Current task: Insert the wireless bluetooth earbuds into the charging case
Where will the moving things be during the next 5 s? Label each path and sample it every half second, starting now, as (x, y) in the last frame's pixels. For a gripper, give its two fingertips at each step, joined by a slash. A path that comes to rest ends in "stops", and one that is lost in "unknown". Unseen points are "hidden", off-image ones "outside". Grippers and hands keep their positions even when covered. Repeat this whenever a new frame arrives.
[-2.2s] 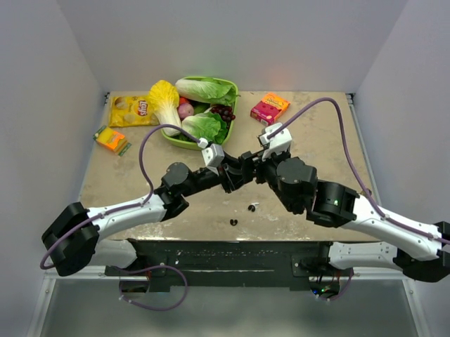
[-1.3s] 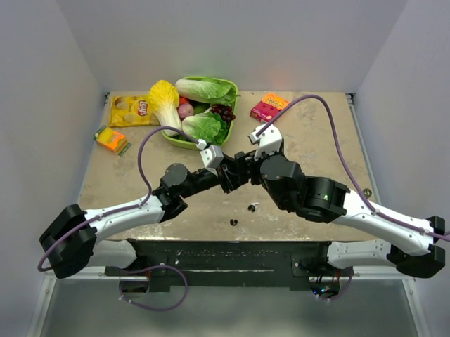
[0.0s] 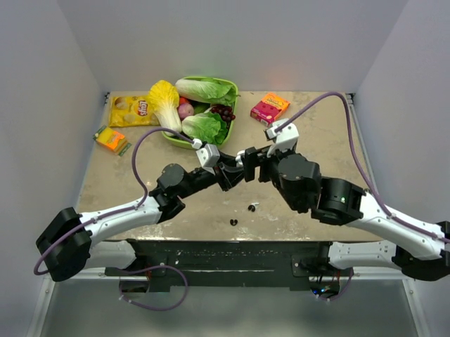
white charging case: (243, 159) hidden hidden hidden (239, 154) (238, 154) hidden (238, 152) stops
robot's left gripper: (250, 161)/(253, 167) (249, 161)/(253, 167) (247, 160)/(251, 166) (246, 158)/(250, 164) (244, 157)/(248, 163) (244, 157)/(248, 163) (244, 157)/(248, 163) (243, 156)/(247, 162) stops
robot's right gripper: (242, 155)/(267, 146) (232, 155)/(257, 146) (234, 157)/(259, 148) (237, 157)/(262, 149) (242, 157)/(267, 149) (230, 152)/(256, 143) (229, 151)/(255, 142) (233, 154)/(259, 145) (236, 155)/(261, 147) (246, 150)/(272, 143) (238, 154)/(263, 144)

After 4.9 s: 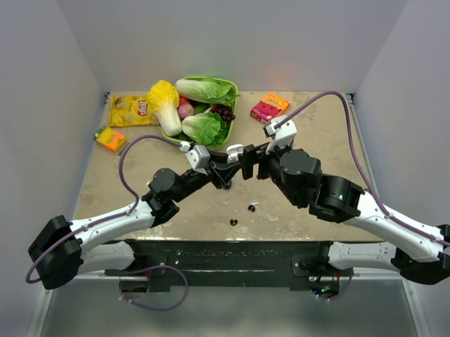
white charging case: (235, 153) (236, 154) (234, 154) (234, 154) (235, 154) (235, 154) (231, 156) (208, 168) (206, 177) stops
robot's left gripper: (240, 155)/(244, 161) (241, 156)/(245, 162) (239, 157)/(243, 163) (241, 158)/(245, 164) (240, 157)/(244, 163) (240, 157)/(244, 163) (239, 156)/(243, 162) (211, 171)/(215, 177) (211, 178)/(215, 183) stops
robot's right gripper: (239, 153)/(264, 144) (236, 157)/(260, 146) (240, 156)/(264, 146) (230, 154)/(259, 143) (228, 158)/(257, 147) (233, 157)/(261, 146) (243, 156)/(272, 146) (254, 192)/(268, 187) (257, 207)/(257, 207) (259, 209)/(260, 209) (250, 210)/(250, 210)

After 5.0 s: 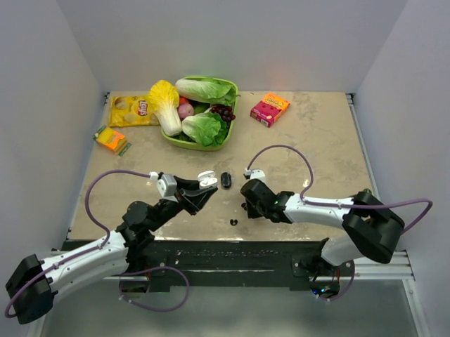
white charging case: (207, 180) (209, 181) (208, 181) (208, 181) (208, 181) (210, 184) (212, 186) (211, 186) (210, 186) stops
robot's left gripper: (213, 181)/(216, 186) (214, 183)/(217, 188) (213, 183)/(217, 188) (213, 183)/(217, 188) (213, 183)/(217, 188) (215, 186)/(219, 191) (217, 189)/(220, 194) (217, 189)/(220, 194) (215, 189)/(219, 194) stops
robot's right gripper: (248, 209)/(249, 209) (249, 203)/(251, 203) (253, 207)/(254, 207) (252, 191)/(253, 191) (251, 177)/(255, 177) (251, 194)/(254, 194) (244, 191)/(244, 191) (256, 189)/(256, 189) (252, 186)/(255, 186) (245, 162)/(268, 163) (245, 173)/(264, 172)

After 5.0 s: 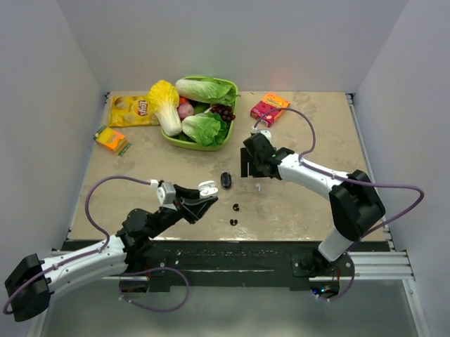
white charging case: (208, 189) (208, 190) (209, 192) (209, 194) (209, 194) (209, 194) (211, 191) (219, 178) (227, 162) (231, 156) (233, 155)
white earbud: (258, 187) (258, 187) (258, 187) (258, 187) (258, 187) (258, 187) (258, 187) hidden (248, 148) (249, 148) (243, 150)
robot's left gripper: (213, 191)/(217, 196) (213, 193)/(217, 198) (214, 195)/(217, 200) (214, 196)/(217, 201) (214, 196)/(217, 201) (215, 196)/(218, 202) (215, 195)/(218, 201) (224, 180)/(227, 185) (232, 162)/(237, 169) (238, 155)/(242, 162) (239, 155)/(244, 162)
robot's right gripper: (245, 172)/(264, 172) (250, 183)/(263, 181) (248, 183)/(261, 181) (251, 185)/(262, 183) (253, 185)/(260, 184) (255, 185)/(259, 185) (251, 173)/(255, 173) (242, 154)/(246, 152) (243, 149)/(247, 146) (246, 148)/(250, 144) (237, 151)/(241, 147)

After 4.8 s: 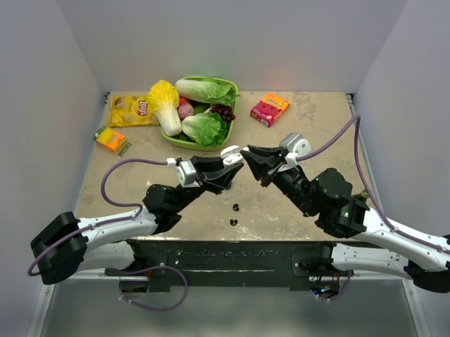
white charging case: (232, 155) (233, 154) (233, 154) (233, 154) (233, 154) (234, 154) (235, 152) (235, 151) (237, 158) (236, 167) (233, 168)
white earbud: (245, 149) (239, 151) (240, 150) (240, 150) (239, 149) (240, 149) (240, 152) (239, 152) (243, 160) hidden hidden
robot's left gripper: (238, 156)/(243, 162) (241, 155)/(245, 162) (241, 156)/(245, 163) (240, 155)/(244, 162) (240, 156)/(244, 162) (240, 154)/(244, 161) (241, 152)/(245, 159) (241, 151)/(246, 158) (244, 157)/(248, 164) (243, 170)/(246, 178) (239, 167)/(243, 174)
robot's right gripper: (243, 149)/(246, 145) (237, 151)/(240, 148) (238, 149)/(242, 146) (238, 150)/(242, 146) (236, 150)/(240, 147) (238, 150)/(242, 146) (236, 154)/(245, 147) (235, 152)/(253, 139) (251, 129)/(273, 122) (233, 146)/(254, 137) (233, 155)/(249, 146)

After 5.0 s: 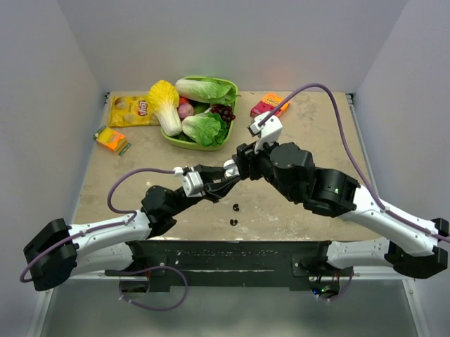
white charging case: (233, 168) (233, 166) (235, 171) (236, 168) (251, 160) (268, 159) (268, 160) (263, 158) stops
robot's left gripper: (238, 166)/(242, 174) (238, 165)/(242, 173) (240, 169)/(243, 176) (239, 168)/(243, 175) (259, 160)/(263, 164) (268, 164)/(273, 165) (265, 165)/(273, 167) (242, 169)/(253, 172) (209, 180)/(228, 180) (208, 189)/(221, 190) (217, 186)/(217, 186)
robot's right gripper: (233, 155)/(249, 147) (236, 157)/(255, 148) (233, 145)/(246, 139) (235, 159)/(244, 153) (262, 157)/(281, 153) (265, 167)/(283, 163) (266, 169)/(285, 165) (266, 170)/(285, 166) (257, 177)/(275, 173) (249, 184)/(263, 179) (249, 186)/(261, 182)

